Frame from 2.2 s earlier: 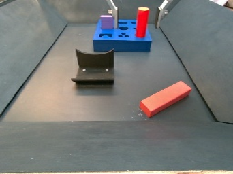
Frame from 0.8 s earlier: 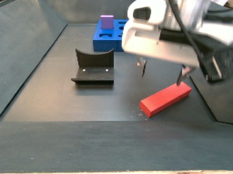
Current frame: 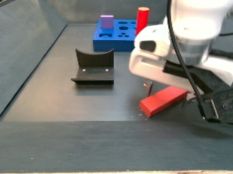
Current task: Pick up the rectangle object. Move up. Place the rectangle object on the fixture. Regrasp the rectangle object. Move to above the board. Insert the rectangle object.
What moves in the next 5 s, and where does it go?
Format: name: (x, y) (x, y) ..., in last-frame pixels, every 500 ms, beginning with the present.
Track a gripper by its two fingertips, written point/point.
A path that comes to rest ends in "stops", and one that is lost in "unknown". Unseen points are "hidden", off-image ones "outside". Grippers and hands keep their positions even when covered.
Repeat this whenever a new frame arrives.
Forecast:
red rectangular block: (166, 99) (167, 100) (166, 99) (166, 98) (170, 89) (175, 73) (178, 53) (174, 31) (152, 19) (131, 12) (115, 12)
gripper: (150, 95)/(181, 105) (158, 99)/(176, 105) (160, 97)/(173, 102) (159, 97)/(172, 102) (161, 89)/(175, 94) (165, 76)/(181, 81) (172, 56)/(190, 61) (165, 34)/(184, 37) (140, 19)/(157, 22) (121, 12)/(136, 14) (107, 14)/(121, 16)

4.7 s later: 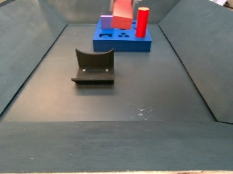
red rectangular block: (123, 10) (109, 13) (95, 17) (94, 28) (94, 44) (94, 55) stops
gripper: (115, 10)/(130, 13) (100, 16)/(115, 18) (87, 16)/(101, 17) (87, 18)/(100, 19) (88, 45)/(100, 44) (88, 58)/(100, 58) (81, 59)/(106, 58) (77, 43)/(105, 43) (74, 24)/(104, 24) outside outside

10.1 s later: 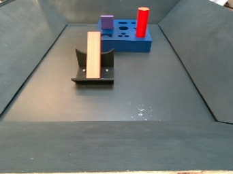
red rectangular block: (94, 55) (94, 55) (94, 55) (94, 52) (91, 39) (88, 22) (84, 8) (94, 2) hidden hidden hidden
gripper: outside (81, 19)/(110, 17) (81, 36)/(108, 35) (88, 41)/(100, 40) (84, 27)/(97, 25) (79, 3)/(94, 1) outside outside outside outside outside

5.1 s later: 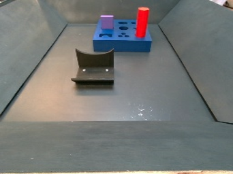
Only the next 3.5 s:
red rectangular block: hidden (119, 1) (116, 2) (114, 4) (113, 6) (111, 7) (109, 8) (107, 11)

